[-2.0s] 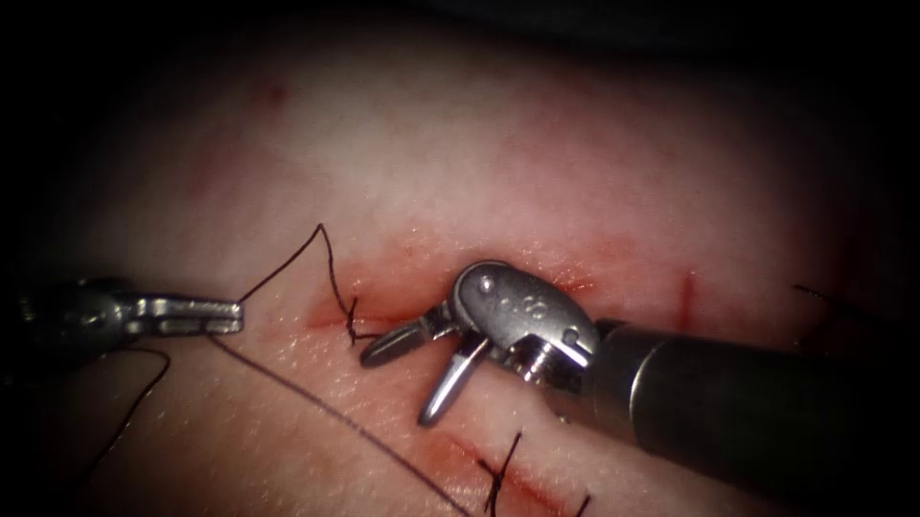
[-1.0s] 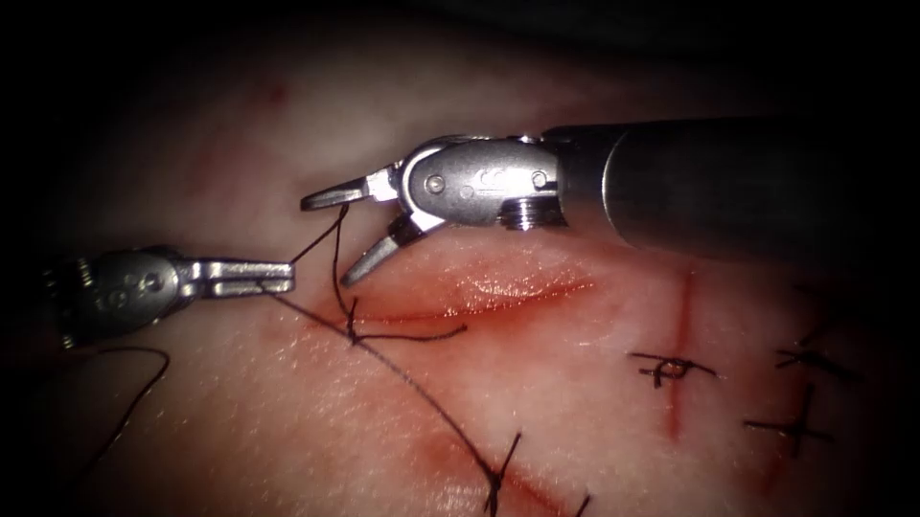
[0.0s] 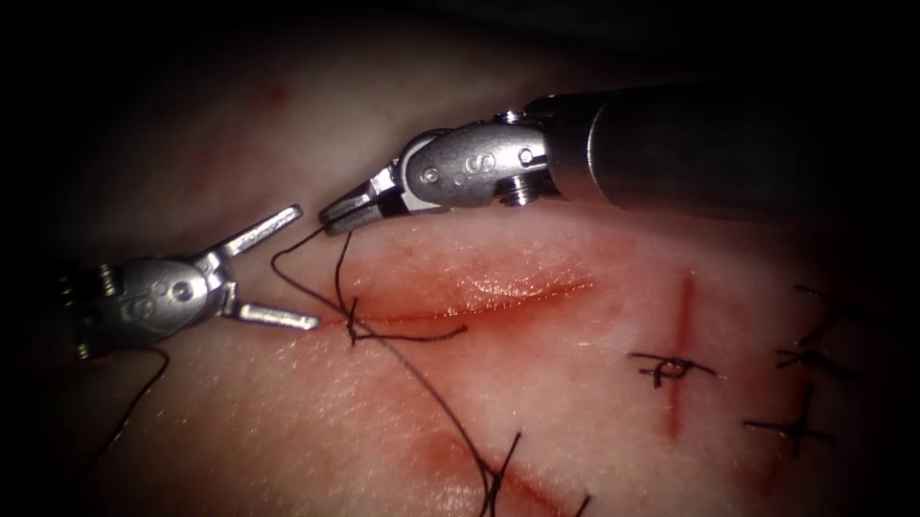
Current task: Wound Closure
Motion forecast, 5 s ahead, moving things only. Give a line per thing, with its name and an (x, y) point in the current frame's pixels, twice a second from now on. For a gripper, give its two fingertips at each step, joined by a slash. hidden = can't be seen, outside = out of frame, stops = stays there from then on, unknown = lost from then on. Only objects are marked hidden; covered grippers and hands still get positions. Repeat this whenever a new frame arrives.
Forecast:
black suture thread: (371, 339) (374, 342) (325, 353) (317, 342) (312, 331) (320, 318) (328, 304) (317, 302) (307, 300) (296, 293) (287, 277)
left gripper: (299, 211)/(318, 325) (351, 296)/(352, 312) (198, 316)/(201, 333) (203, 310)/(205, 328) (211, 295)/(212, 314) (228, 250)/(229, 268) (246, 205)/(246, 221) (226, 200)/(226, 217) (206, 195)/(207, 212) (191, 174)/(192, 191) (189, 127)/(190, 141)
right gripper: (321, 217)/(328, 231) (319, 217)/(326, 231) (348, 256)/(355, 270) (323, 194)/(329, 209) (300, 150)/(305, 164) (281, 172)/(286, 186) (262, 194)/(267, 208) (289, 203)/(295, 218) (316, 213)/(323, 227) (348, 203)/(354, 217) (379, 195)/(383, 208)

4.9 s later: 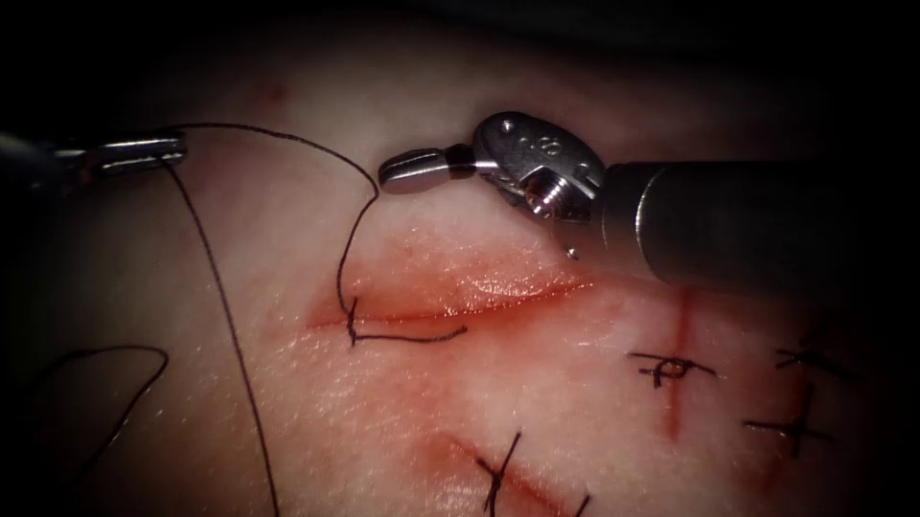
black suture thread: (287, 281) (310, 289) (342, 308) (363, 321) (370, 326) (373, 331) (379, 347) (385, 355) (389, 350) stops
left gripper: (184, 138)/(185, 154) (216, 150)/(216, 166) (280, 232)/(280, 249) (324, 271)/(324, 287) (319, 242)/(319, 258) (317, 239)/(317, 255) (313, 244)/(311, 260) (309, 273)/(306, 288) (323, 307)/(320, 323) (330, 315)/(327, 330) (333, 321)/(330, 337)
right gripper: (379, 174)/(384, 187) (329, 215)/(333, 230) (282, 174)/(285, 187) (279, 144)/(280, 155) (299, 179)/(301, 189) (321, 252)/(325, 263) (361, 338)/(384, 355) (401, 359)/(455, 387) (410, 319)/(460, 340) (419, 312)/(469, 332) (426, 310)/(468, 330)

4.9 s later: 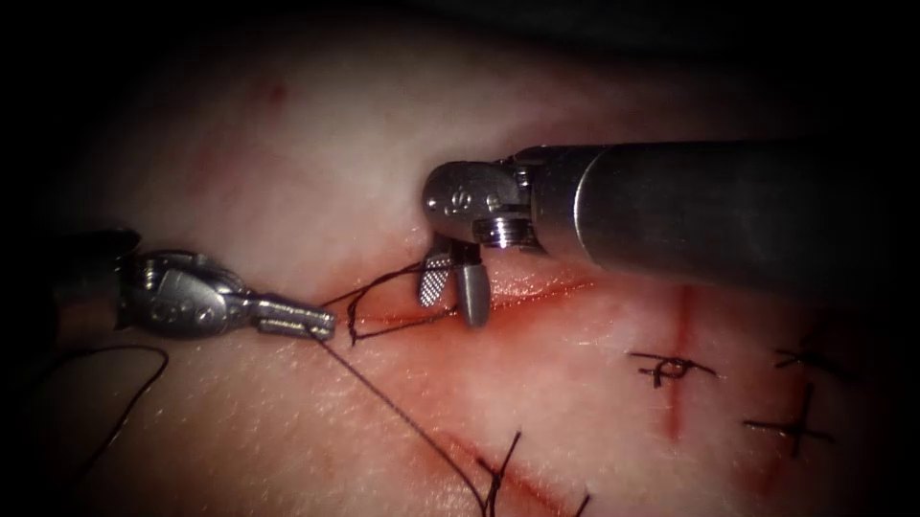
black suture thread: (397, 350) (396, 353) (382, 366) (353, 382) (341, 375) (340, 379) (349, 384) (354, 370) (348, 366) (336, 376) (322, 394)
left gripper: (335, 320)/(332, 336) (331, 329)/(328, 344) (343, 372)/(340, 388) (356, 424)/(354, 441) outside outside outside outside outside outside (236, 409)/(233, 431)
right gripper: (425, 306)/(476, 326) (429, 322)/(448, 335) (404, 320)/(413, 326) (355, 304)/(364, 310) (341, 285)/(349, 291) (342, 279)/(350, 286) (346, 281)/(353, 288) (351, 255)/(362, 267) (329, 246)/(361, 279) (327, 214)/(368, 263) (337, 166)/(380, 228)

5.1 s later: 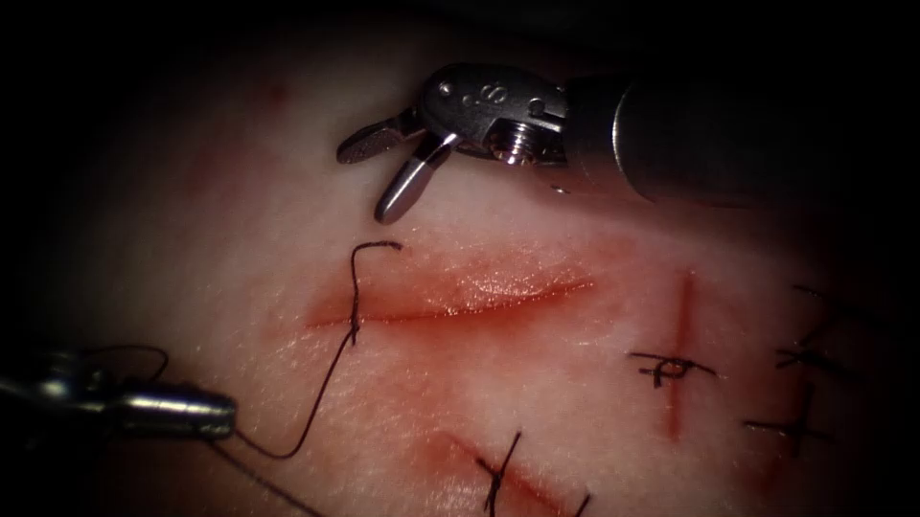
black suture thread: (319, 398) (313, 371) (316, 356) (309, 342) (341, 333) (359, 342) (373, 352) (385, 362) (402, 353) stops
left gripper: (236, 409)/(233, 431) (246, 258)/(244, 284) (275, 213)/(275, 236) (254, 188)/(252, 208) (270, 213)/(269, 228) (296, 261)/(293, 277) (319, 314)/(317, 332) (338, 366)/(335, 383) (376, 355)/(373, 372) (378, 343)/(375, 360) (376, 344)/(373, 361)
right gripper: (339, 157)/(382, 221) (260, 277)/(266, 292) (226, 309)/(230, 323) (227, 303)/(231, 319) (257, 258)/(259, 271) (275, 234)/(275, 250) (301, 239)/(299, 252) (335, 254)/(331, 266) (388, 249)/(375, 272) (418, 250)/(402, 274) (390, 238)/(375, 260)

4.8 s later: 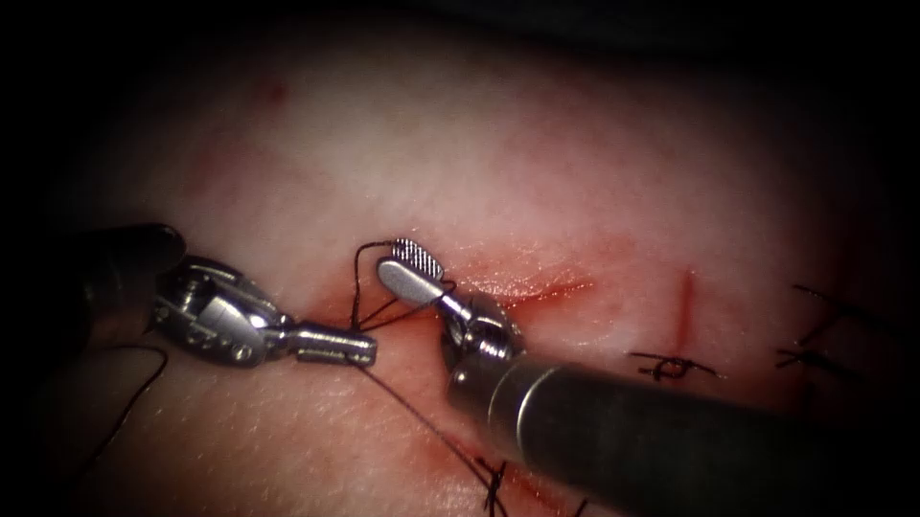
black suture thread: (402, 350) (400, 351) (399, 353) (397, 356) (367, 359) (326, 267) (337, 243) (353, 239) (349, 241) (341, 267) (319, 276)
left gripper: (377, 342)/(374, 359) (375, 347)/(372, 364) (372, 351)/(369, 368) (368, 353)/(365, 371) (322, 238)/(321, 257) (344, 68)/(344, 80) (346, 19)/(346, 33) outside outside (315, 0)/(316, 4) (223, 32)/(223, 52)
right gripper: (395, 241)/(379, 266) (382, 234)/(367, 252) (372, 238)/(361, 251) (364, 250)/(359, 257) (336, 294)/(331, 304) (345, 335)/(339, 348) (365, 366)/(357, 379) (381, 395)/(373, 407) (374, 402)/(365, 415) (402, 378)/(359, 454) (456, 353)/(418, 432)

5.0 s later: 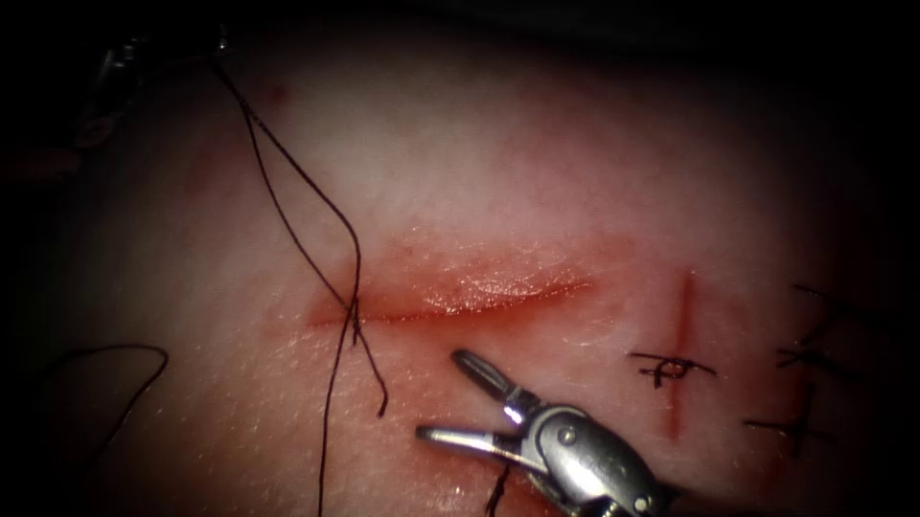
black suture thread: (319, 276) (293, 296) (268, 316) (260, 330) (263, 344) (258, 353) (250, 361) (233, 367) (287, 366) (425, 442) (722, 437)
left gripper: (223, 32)/(223, 52) (169, 103)/(166, 125) (125, 151)/(120, 174) (121, 170)/(117, 193) (134, 196)/(130, 219) (132, 214)/(126, 237) (124, 227)/(117, 252) (103, 242)/(97, 265) (209, 238)/(203, 263) (494, 378)/(484, 406) outside
right gripper: (456, 353)/(418, 432) (431, 295)/(395, 370) (394, 272)/(360, 344) (354, 283)/(326, 356) (317, 270)/(291, 344) (287, 268)/(268, 321) (275, 271)/(266, 296) (347, 263)/(324, 341) (530, 287)/(509, 368) (608, 250)/(588, 332) (611, 228)/(591, 310)

